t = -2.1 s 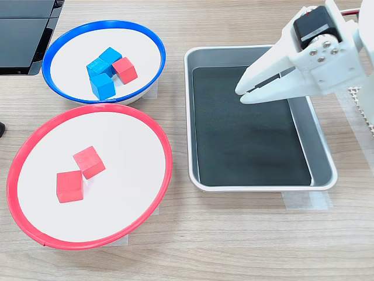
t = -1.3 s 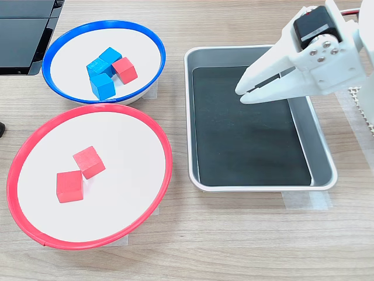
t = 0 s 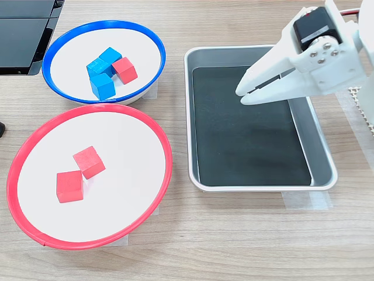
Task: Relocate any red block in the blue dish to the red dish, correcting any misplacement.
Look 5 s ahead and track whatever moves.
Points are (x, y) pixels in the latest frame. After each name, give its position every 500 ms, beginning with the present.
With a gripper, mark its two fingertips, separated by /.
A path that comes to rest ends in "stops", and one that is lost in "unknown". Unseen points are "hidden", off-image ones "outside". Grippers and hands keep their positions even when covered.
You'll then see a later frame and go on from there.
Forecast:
red block: (124, 70) (124, 70) (124, 70) (124, 70) (124, 70) (124, 70) (124, 70) (124, 71) (121, 71) (111, 68) (101, 65)
gripper: (244, 94)/(244, 94) (242, 68)/(241, 67) (189, 24)/(189, 24) (137, 23)/(133, 24) (127, 50)/(116, 53) (128, 61)/(116, 66) (128, 64)/(115, 69) (131, 74)/(119, 79) (132, 74)/(122, 78) (134, 74)/(134, 75) (117, 59)/(117, 60)

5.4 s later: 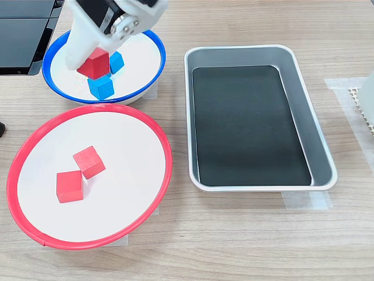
red block: (93, 63) (107, 138) (108, 169) (106, 188) stops
gripper: (92, 60)/(91, 60) (109, 140)/(108, 141) (125, 173)/(124, 173) (104, 182)/(93, 192) (96, 161)/(81, 173) (118, 52)/(117, 52) (212, 70)/(212, 70) (228, 84)/(228, 84) (239, 93)/(239, 93) (243, 96)/(243, 96) (243, 96)/(243, 96)

